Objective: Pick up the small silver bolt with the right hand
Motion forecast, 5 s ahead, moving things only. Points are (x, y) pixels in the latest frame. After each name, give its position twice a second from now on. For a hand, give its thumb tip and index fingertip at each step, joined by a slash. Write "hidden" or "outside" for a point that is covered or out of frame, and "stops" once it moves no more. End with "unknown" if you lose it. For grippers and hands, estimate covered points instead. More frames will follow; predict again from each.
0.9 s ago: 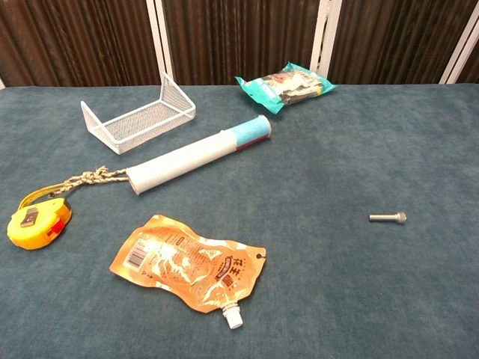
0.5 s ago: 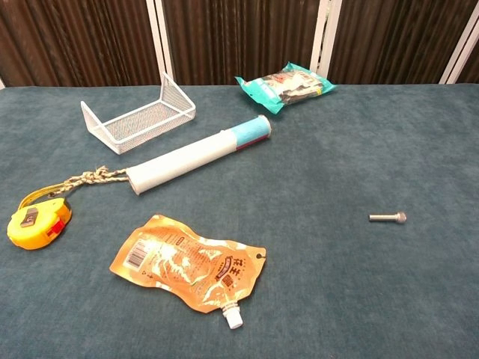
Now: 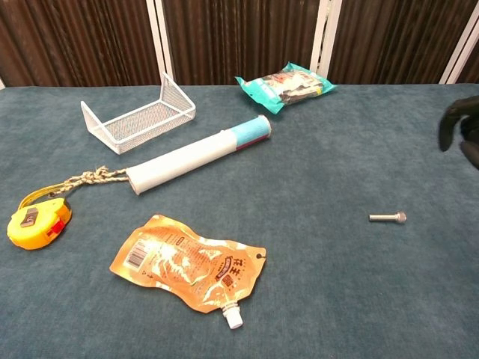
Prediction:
small silver bolt: (389, 218) (389, 218) (389, 218) (389, 218) (389, 218) (389, 218) (390, 216) (382, 212) (378, 209) (386, 210) (392, 208)
right robot hand: (462, 144)/(444, 149) (394, 174)/(380, 168) (387, 206)/(372, 182) (382, 221)/(370, 201) (382, 228)/(373, 209) (378, 225)/(373, 214) (377, 224)/(375, 214) (376, 217)/(374, 206) (378, 210)/(377, 199) (387, 210)/(385, 199) (393, 208)/(391, 196)

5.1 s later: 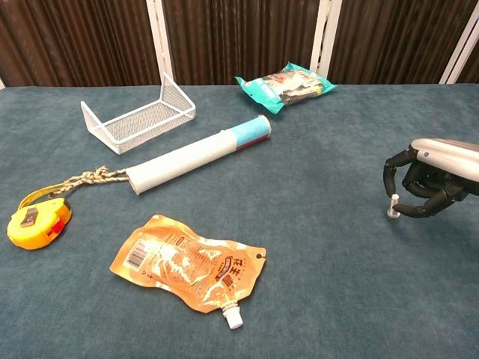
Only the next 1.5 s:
right robot hand: (394, 207)/(392, 196) (402, 201)/(397, 193) (404, 215)/(394, 196) (423, 210)/(396, 161)

